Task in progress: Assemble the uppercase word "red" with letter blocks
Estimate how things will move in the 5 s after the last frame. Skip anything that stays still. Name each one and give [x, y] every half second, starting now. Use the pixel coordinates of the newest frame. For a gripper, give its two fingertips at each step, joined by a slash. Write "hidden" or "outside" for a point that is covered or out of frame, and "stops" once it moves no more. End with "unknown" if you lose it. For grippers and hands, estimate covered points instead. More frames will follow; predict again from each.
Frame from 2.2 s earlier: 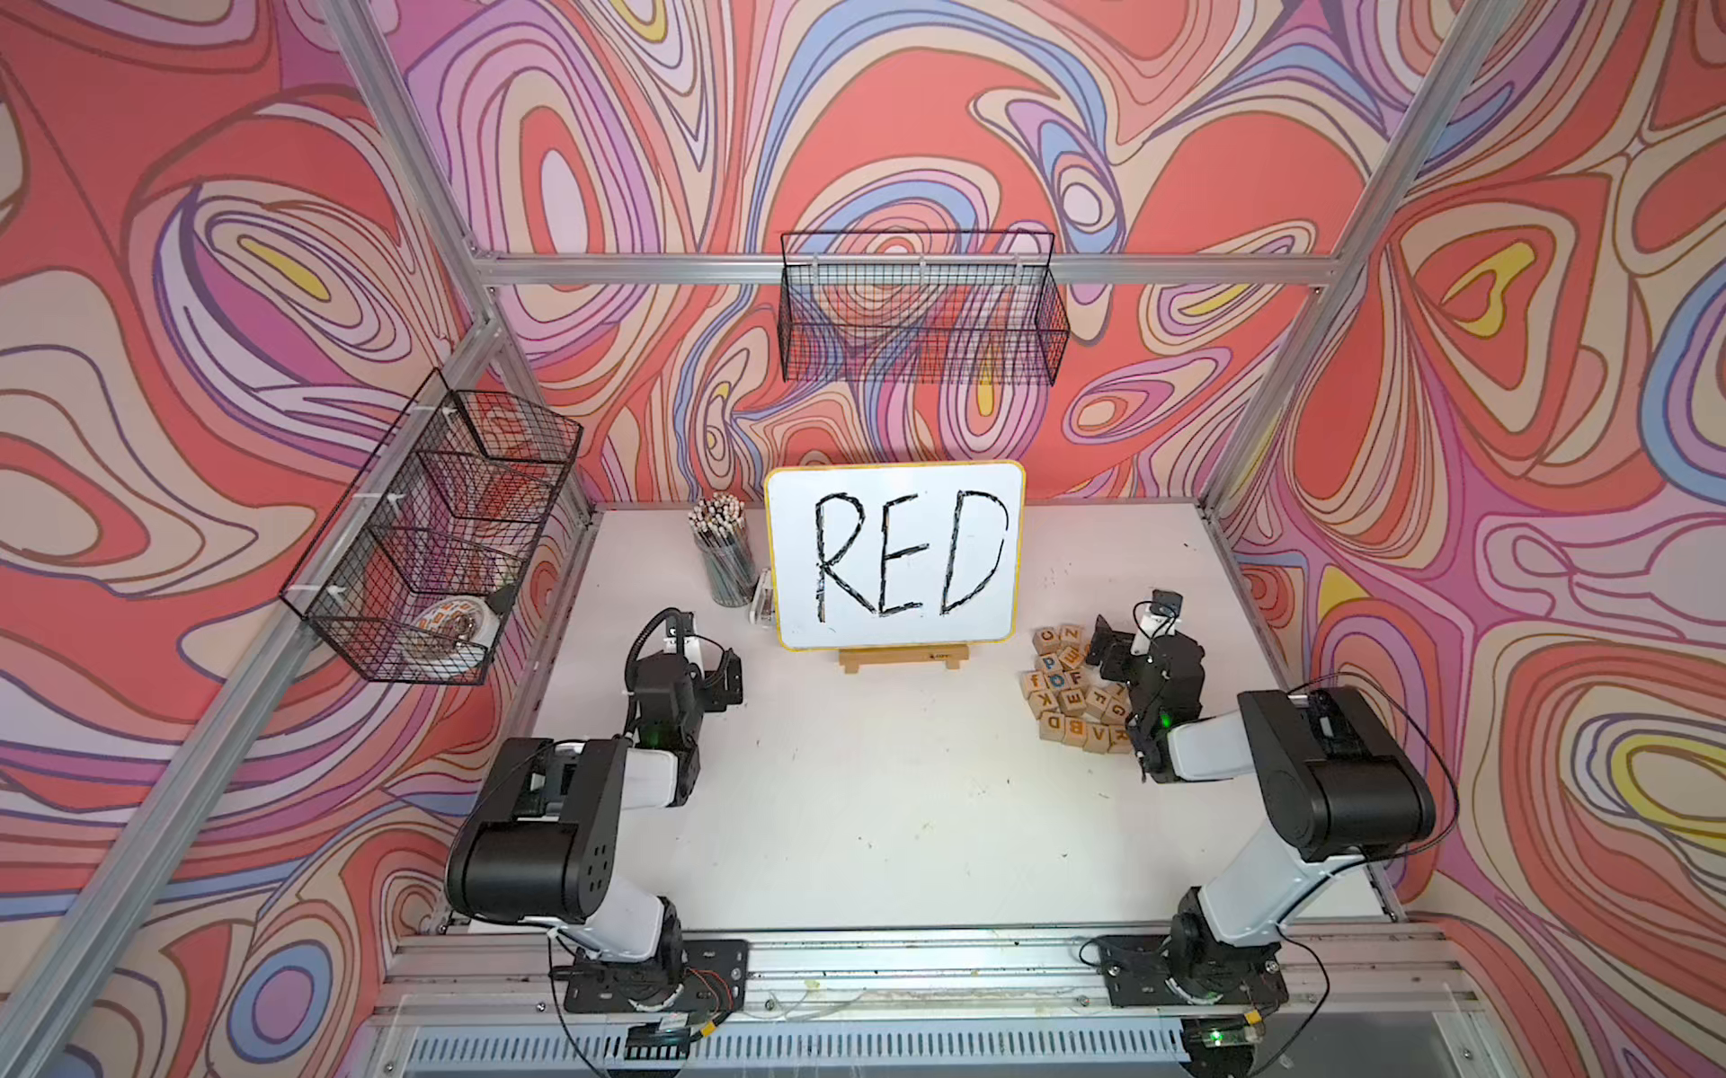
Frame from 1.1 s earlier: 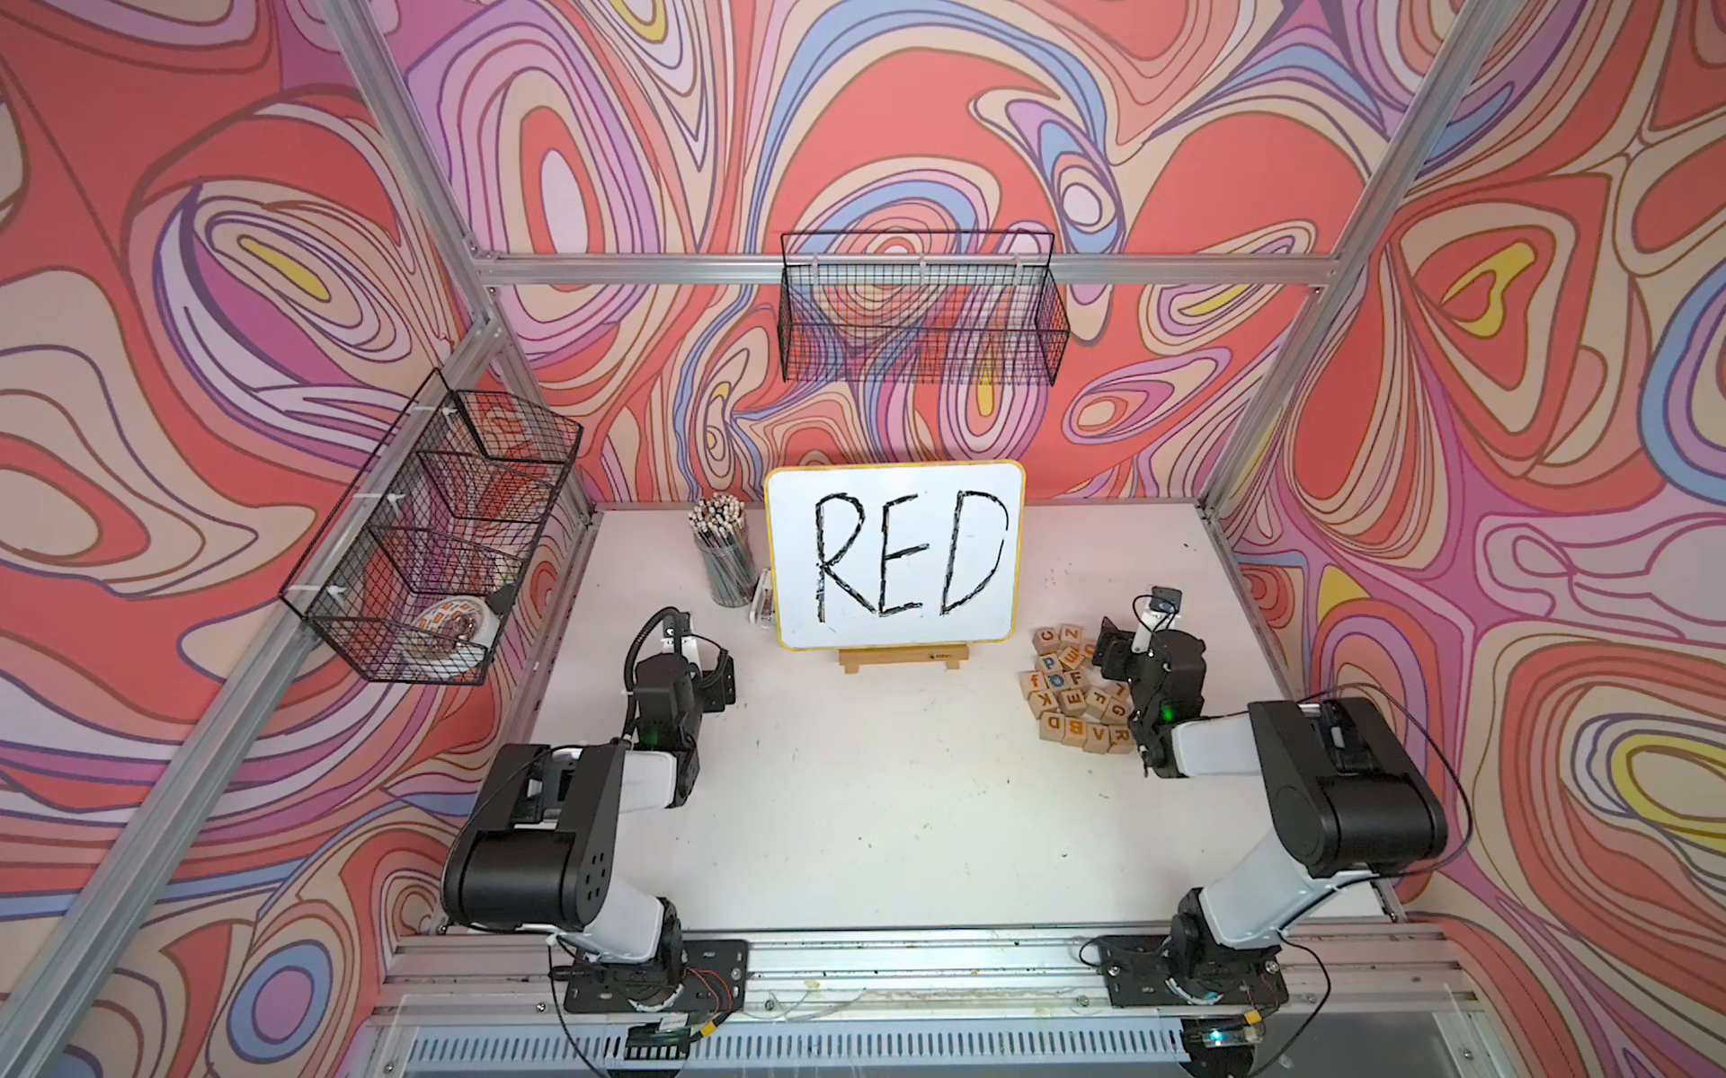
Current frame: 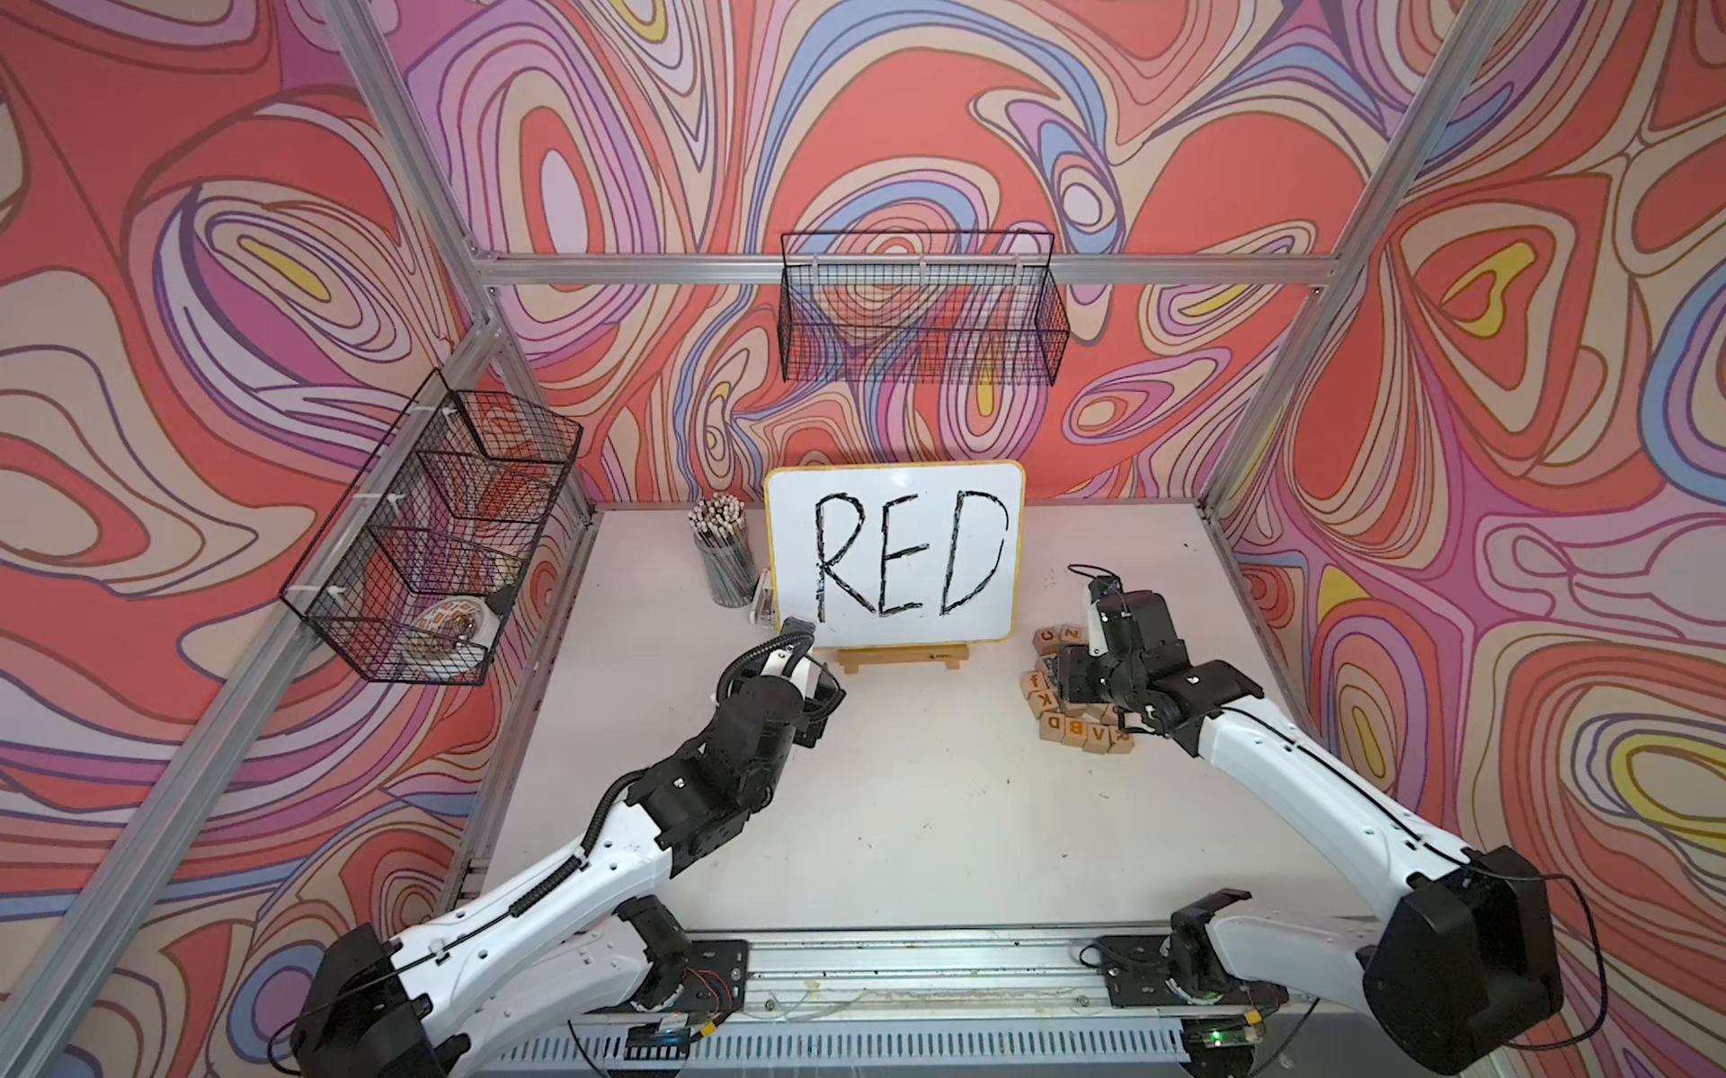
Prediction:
robot's left gripper: [774, 648]/[823, 663] [802, 663]/[851, 687] stops
robot's right gripper: [1052, 663]/[1088, 662] [1084, 691]/[1115, 696] [1108, 715]/[1137, 726] [1113, 728]/[1144, 742] [1112, 724]/[1142, 742] [1107, 724]/[1137, 748] [1107, 729]/[1133, 759] [1108, 724]/[1131, 753] [1113, 730]/[1132, 754] [1118, 729]/[1138, 750] [1111, 689]/[1137, 702]

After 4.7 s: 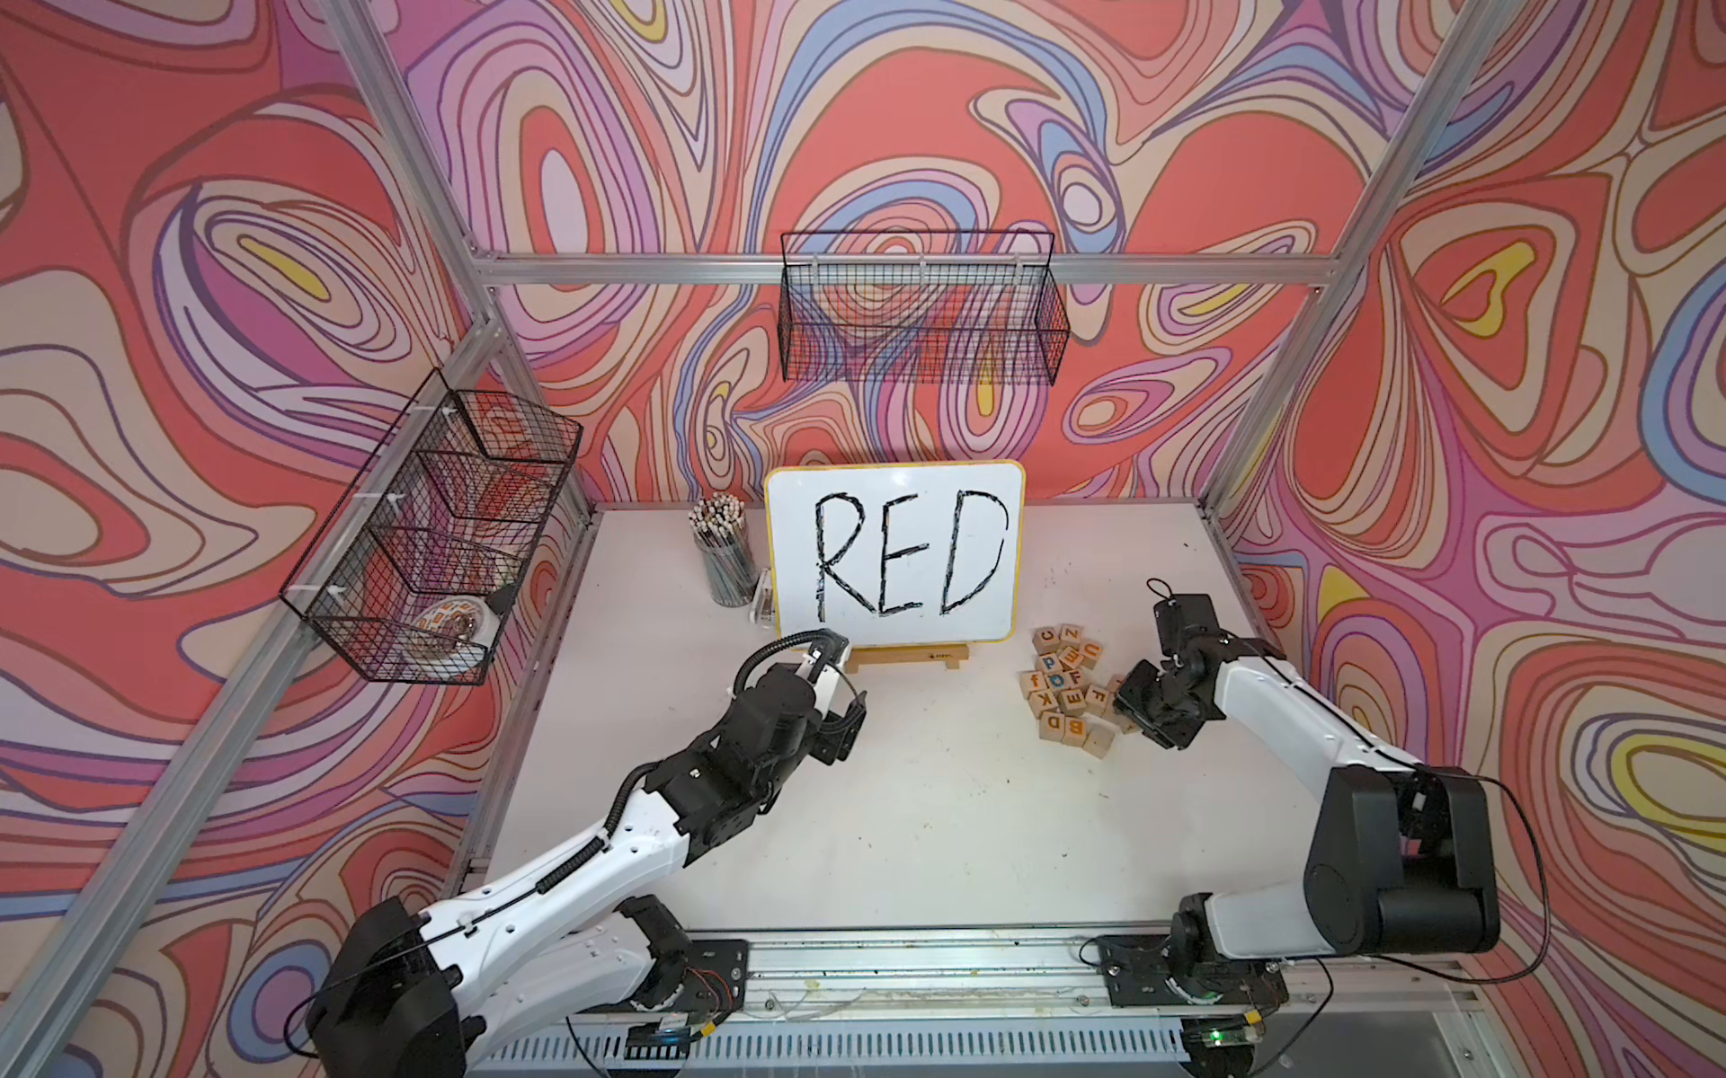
robot's left gripper: [814, 666]/[863, 693] [813, 666]/[863, 692] [774, 681]/[827, 697] [748, 710]/[801, 720] [734, 716]/[787, 722] stops
robot's right gripper: [1120, 714]/[1142, 733] [1078, 685]/[1105, 693] [954, 687]/[980, 681] [879, 710]/[900, 696] [839, 729]/[858, 713] [825, 730]/[845, 716] [823, 729]/[845, 716] [813, 718]/[844, 705] [826, 721]/[854, 716] [814, 715]/[844, 713] [817, 720]/[840, 719]

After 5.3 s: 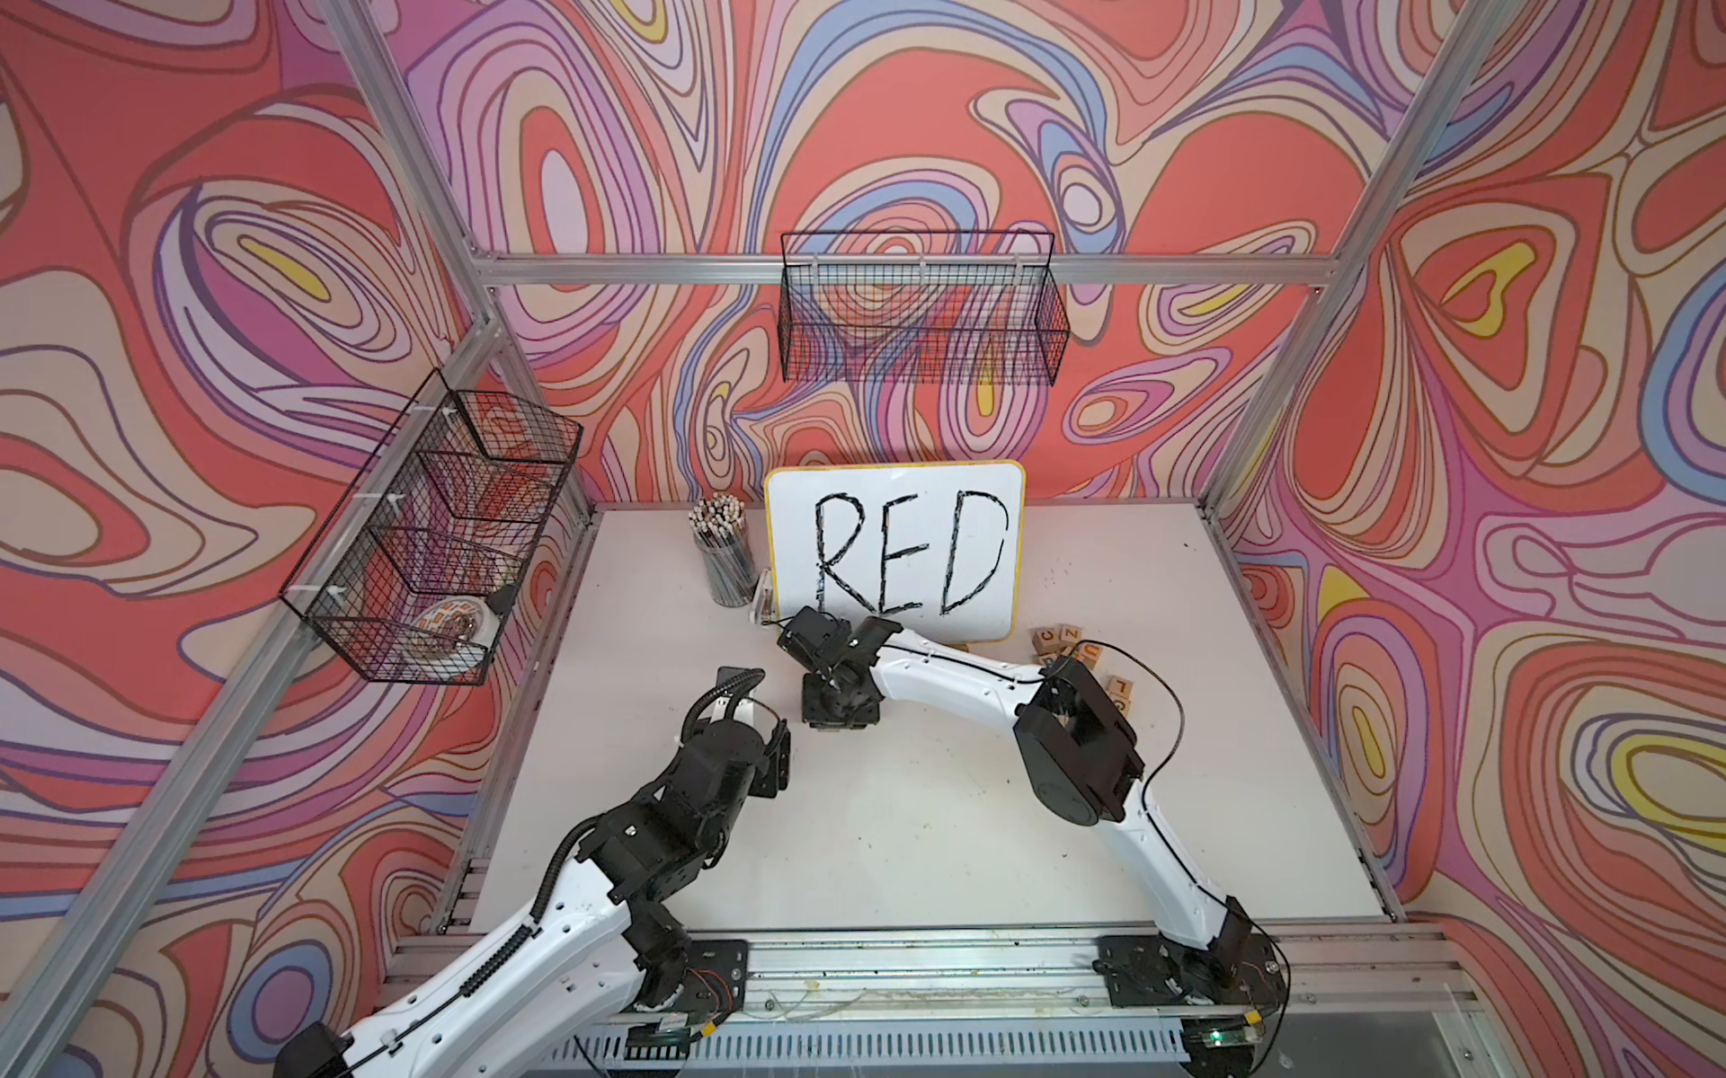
robot's left gripper: [731, 717]/[784, 722] [731, 717]/[784, 723] [731, 718]/[784, 724] [731, 718]/[784, 724] [741, 716]/[792, 724] [800, 680]/[847, 695] [790, 674]/[840, 688] stops
robot's right gripper: [820, 718]/[839, 718] [825, 725]/[844, 725] [822, 728]/[854, 728] [815, 711]/[849, 711] [889, 669]/[923, 665] [1064, 666]/[1093, 671] [1075, 661]/[1099, 668] [1068, 692]/[1091, 697] stops

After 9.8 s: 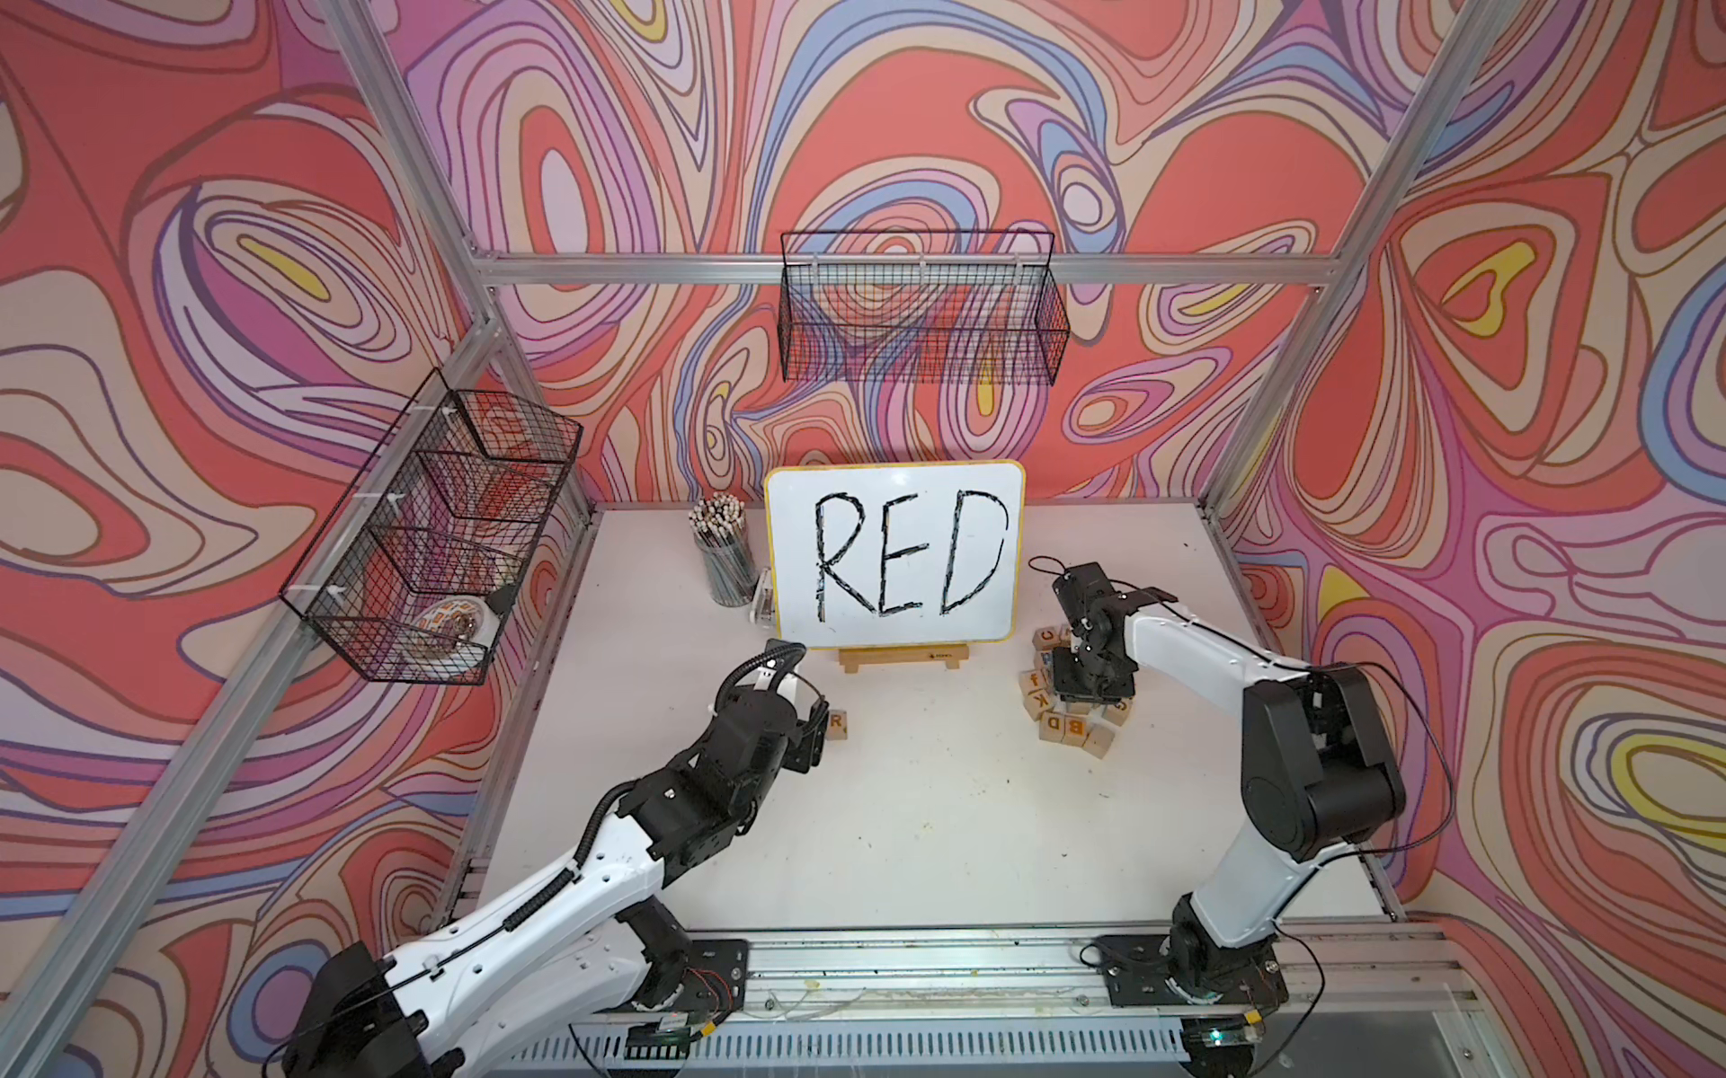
robot's left gripper: [771, 685]/[822, 698] [767, 696]/[817, 708] [755, 706]/[806, 715] stops
robot's right gripper: [1066, 697]/[1086, 698] [984, 686]/[1005, 683] [917, 719]/[937, 716] [900, 718]/[919, 717] [890, 718]/[909, 716] [884, 721]/[911, 719] [883, 706]/[910, 695] [891, 718]/[904, 691] [892, 731]/[898, 703] stops

